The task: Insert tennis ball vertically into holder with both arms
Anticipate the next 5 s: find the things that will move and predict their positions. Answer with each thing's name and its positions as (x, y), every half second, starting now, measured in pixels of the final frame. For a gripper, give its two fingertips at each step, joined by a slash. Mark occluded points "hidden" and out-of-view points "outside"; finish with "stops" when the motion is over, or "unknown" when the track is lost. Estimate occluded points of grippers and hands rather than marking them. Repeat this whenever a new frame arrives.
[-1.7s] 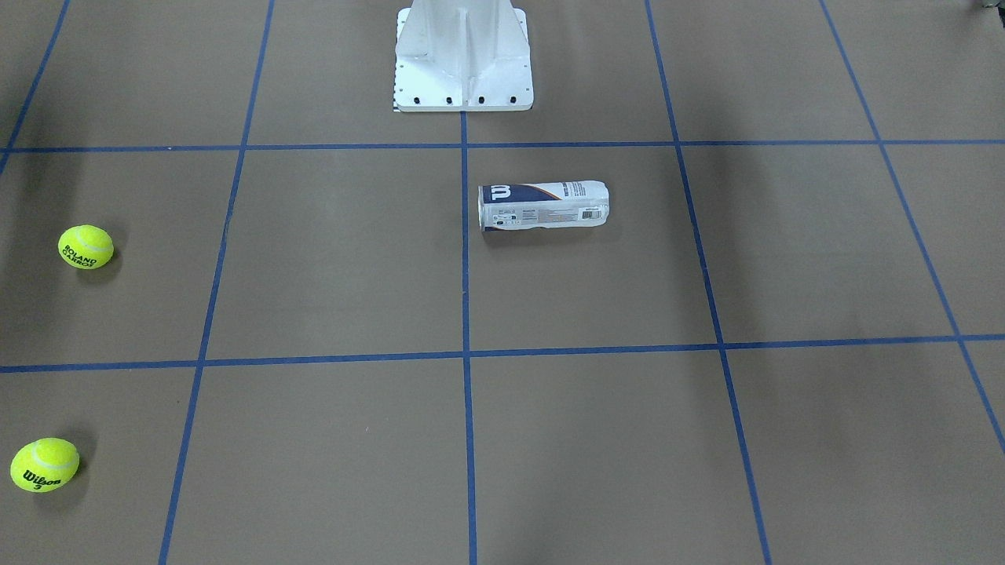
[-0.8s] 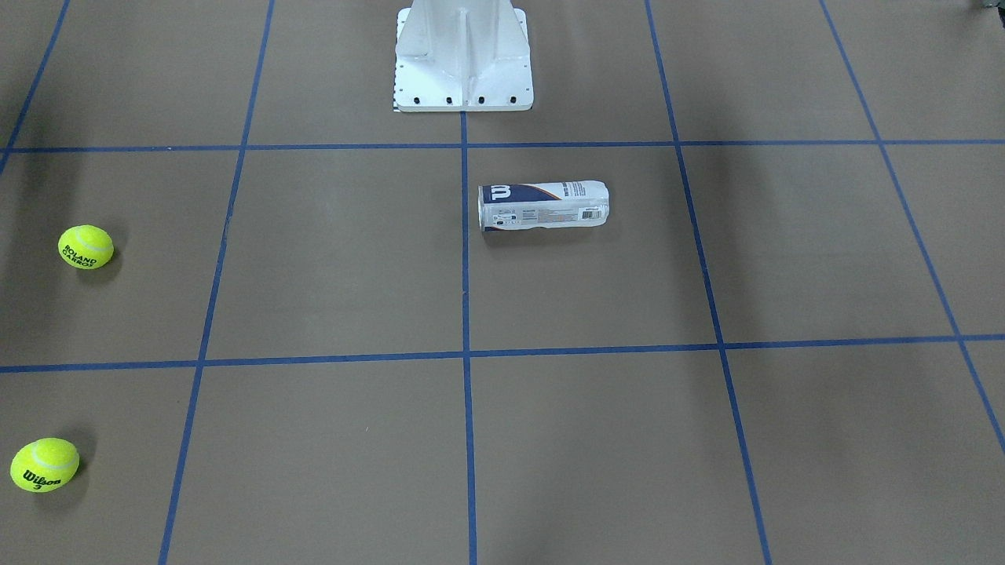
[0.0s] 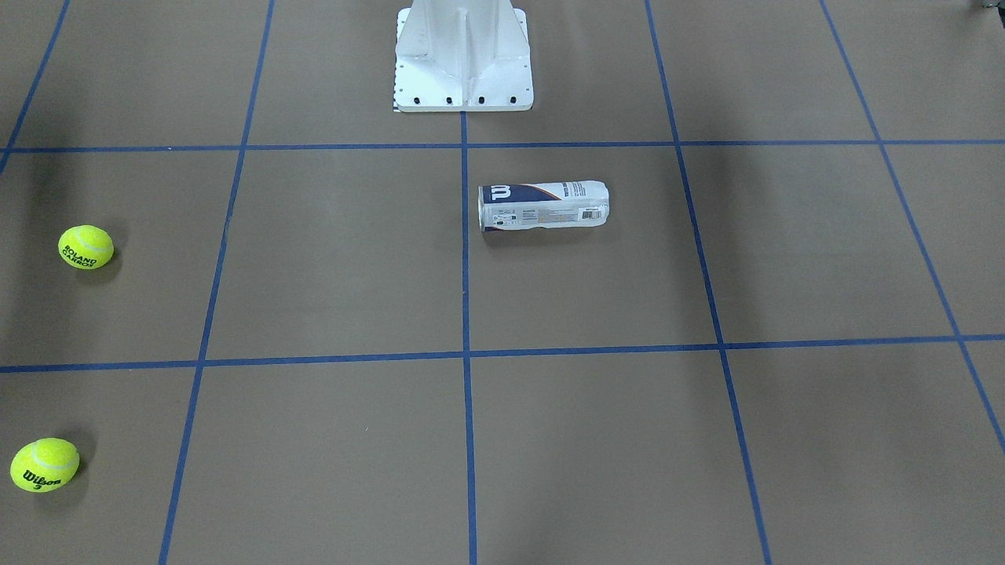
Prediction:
robot's left gripper: outside outside outside outside outside (957, 318)/(888, 270) (799, 308)/(750, 252) (642, 275)/(613, 219) (563, 248)/(543, 193) (536, 244)/(523, 190) (520, 236)/(511, 184)

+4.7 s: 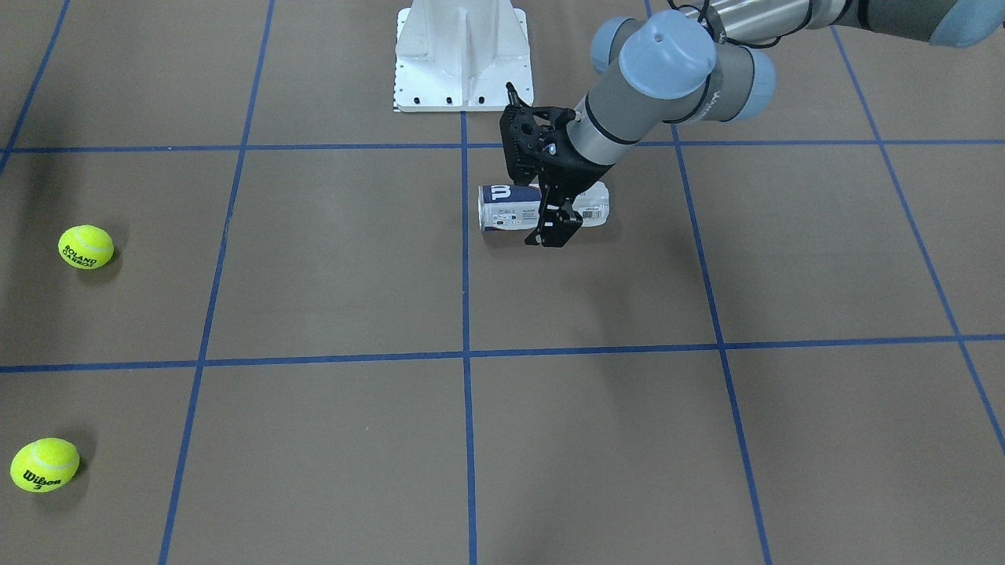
white tennis ball can: (543, 206) (543, 206) (543, 206) (543, 206) (543, 206) (543, 206) (543, 207) (543, 207) (541, 205) (539, 203) (497, 180)
robot's left gripper: (531, 242)/(521, 189) (513, 233)/(504, 184) (504, 224)/(497, 178) (495, 219)/(490, 176) (492, 220)/(488, 178) (487, 231)/(483, 190) (488, 235)/(484, 193) (490, 236)/(486, 195) (491, 236)/(487, 197) (486, 232)/(483, 197) (461, 206)/(459, 172)

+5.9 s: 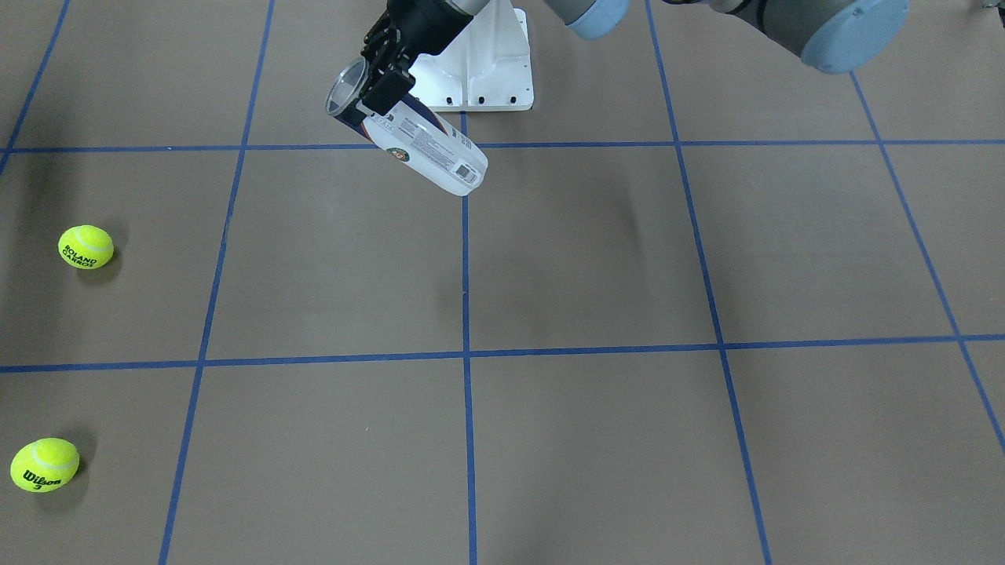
white tennis ball can: (408, 132) (390, 161) (374, 190) (405, 228) (437, 265) (462, 293) (471, 291) (480, 289) stops
robot's left gripper: (347, 120)/(349, 87) (318, 118)/(317, 88) (354, 165)/(336, 132) (414, 242)/(379, 199) (444, 283)/(404, 240) (481, 304)/(438, 262) (491, 302)/(450, 261) (491, 301)/(448, 258) (497, 302)/(451, 257) stops

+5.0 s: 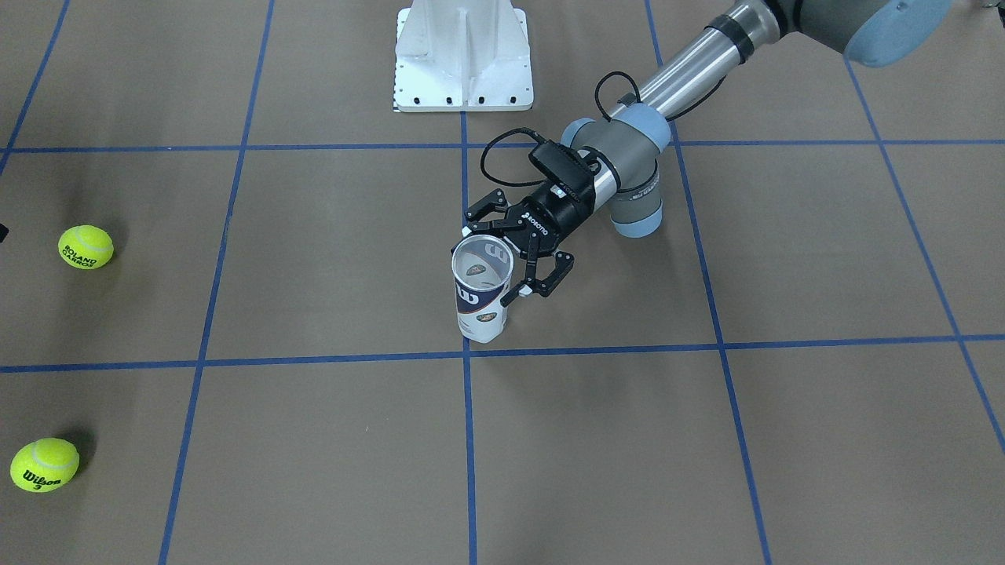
yellow Roland Garros tennis ball: (86, 246) (86, 246) (86, 246) (85, 246) (87, 247) (108, 248) (129, 250) (187, 256) (277, 252) (372, 233) (448, 220)
robot's right gripper: (4, 239)/outside (81, 247)/(22, 245) (103, 244)/(42, 240) (112, 242)/(51, 237) (109, 247)/(54, 242) (111, 248)/(69, 246) (141, 245)/(99, 246) (198, 254)/(157, 259) (307, 253)/(266, 255) (403, 222)/(357, 220) (487, 228)/(438, 222)

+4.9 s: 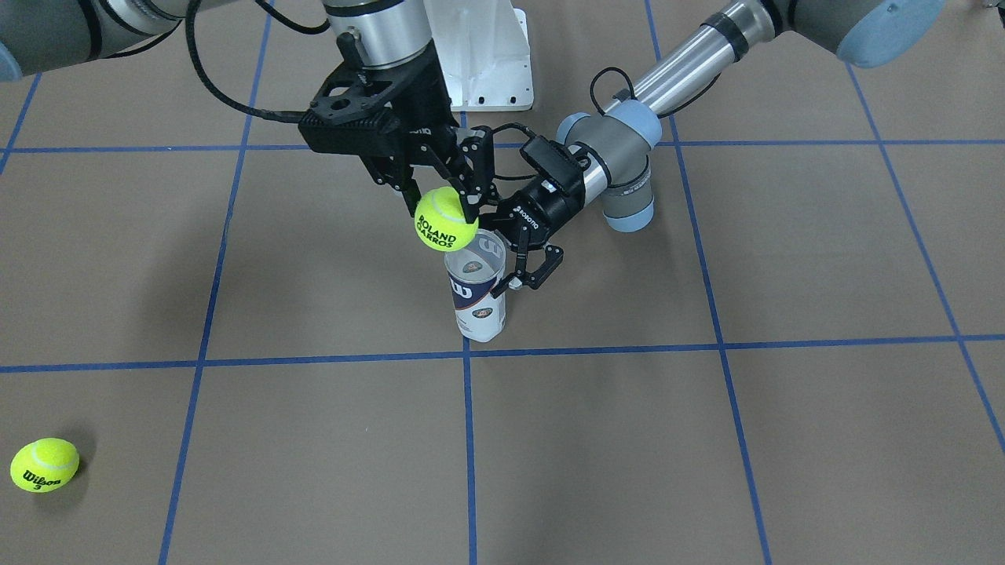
yellow Roland Garros tennis ball: (446, 218) (457, 227) (467, 236) (472, 256) (472, 288) (471, 321) (474, 322) stops
robot's right gripper: (469, 222)/(420, 216) (513, 244)/(463, 236) (498, 253)/(450, 243) (498, 245)/(450, 234) (510, 240)/(440, 225) (505, 236)/(433, 224) (432, 268)/(356, 259) (370, 297)/(290, 291) (212, 351)/(126, 353) (91, 441)/(4, 452) (41, 469)/outside

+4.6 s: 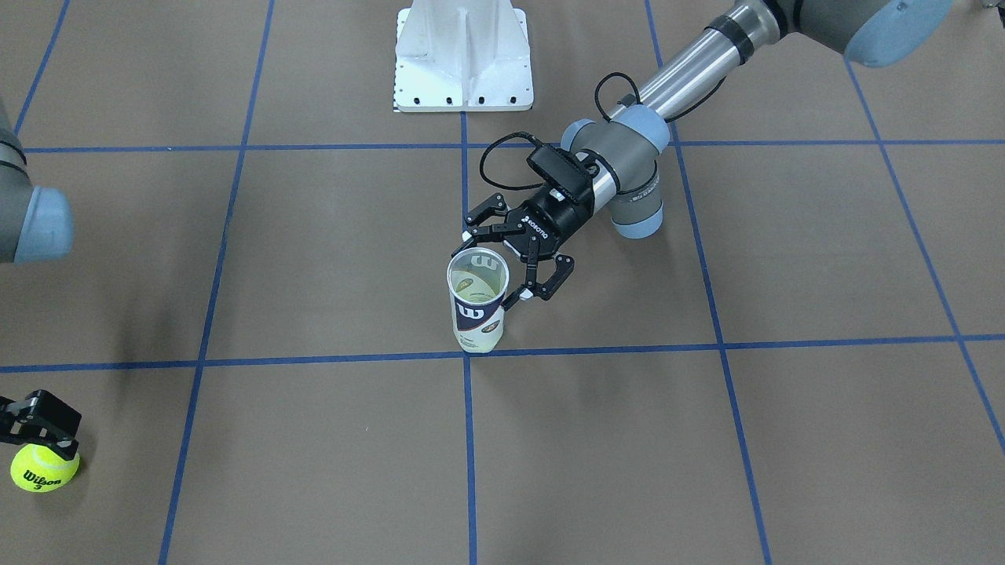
yellow Wilson tennis ball: (46, 465) (46, 465) (46, 465) (46, 466) (56, 466) (148, 443) (264, 372) (390, 279) (460, 228) (465, 226) (468, 252)
robot's right gripper: (72, 454)/outside (41, 471)/outside (63, 466)/outside (85, 461)/(13, 473) (85, 468)/(32, 476) (165, 459)/(117, 463) (316, 399)/(273, 402) (444, 286)/(395, 287) (500, 233)/(450, 230) (495, 245)/(445, 239) (506, 257)/(455, 251)

